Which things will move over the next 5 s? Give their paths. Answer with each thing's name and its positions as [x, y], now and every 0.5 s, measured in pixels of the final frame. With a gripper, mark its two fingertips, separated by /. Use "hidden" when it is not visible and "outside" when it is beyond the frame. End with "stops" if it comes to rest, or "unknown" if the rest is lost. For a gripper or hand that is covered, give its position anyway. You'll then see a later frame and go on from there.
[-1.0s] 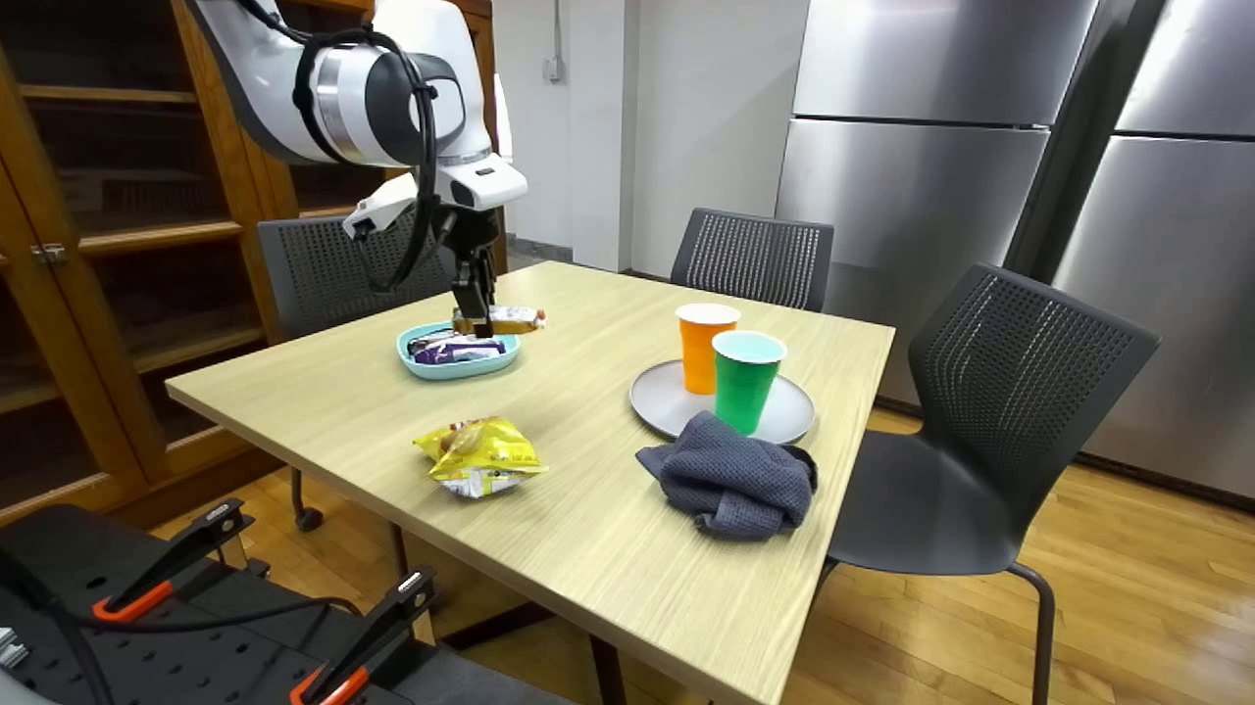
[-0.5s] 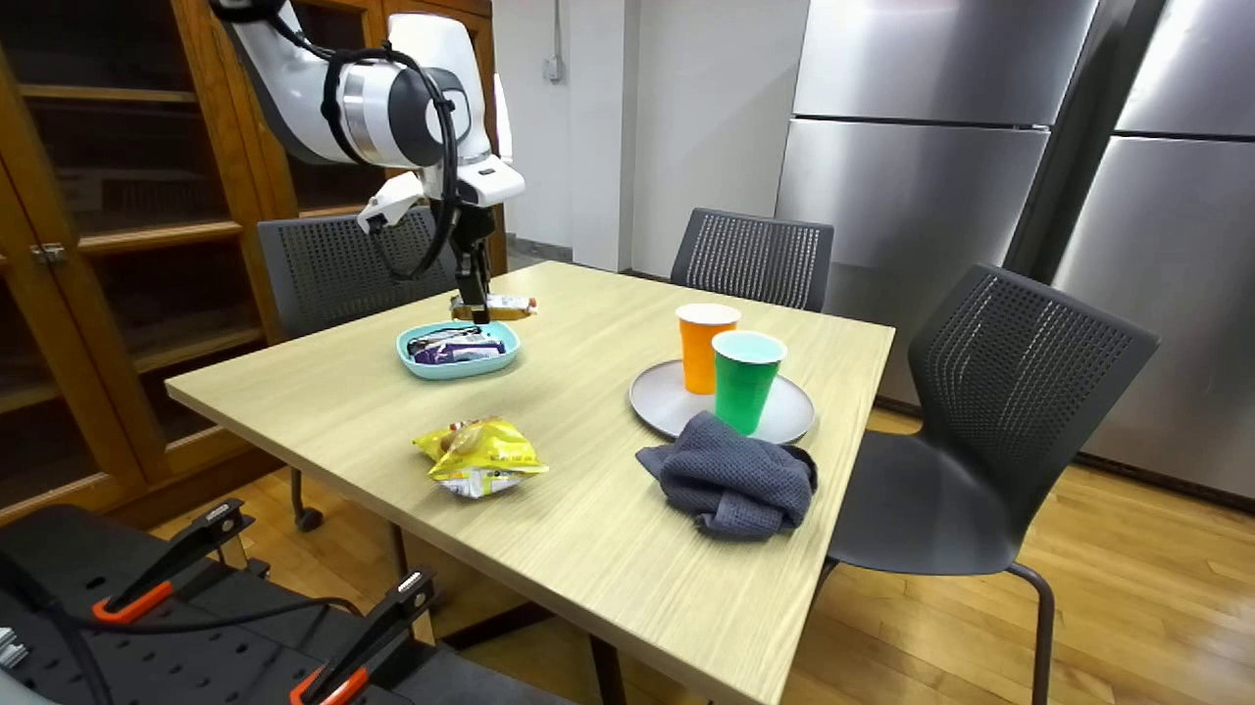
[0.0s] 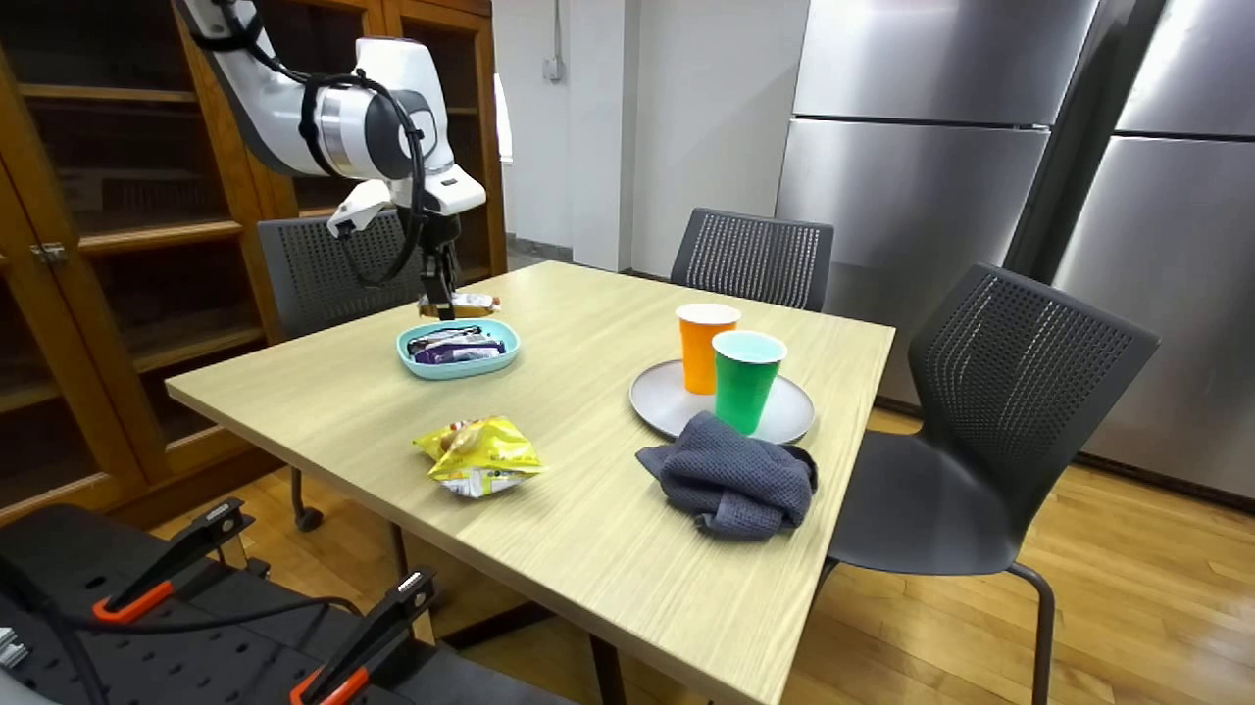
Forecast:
gold and brown wrapped snack bar: [459, 305] [424, 311] [432, 316] [444, 322] stops
gripper: [448, 319]/[450, 306] [414, 323]/[414, 311] [428, 326]/[427, 314] [436, 324]/[434, 310] [441, 322]/[437, 297] [446, 321]/[444, 299] [470, 309]/[466, 289] [495, 314]/[482, 295] [514, 322]/[485, 306] [529, 328]/[486, 314] [535, 331]/[486, 319]

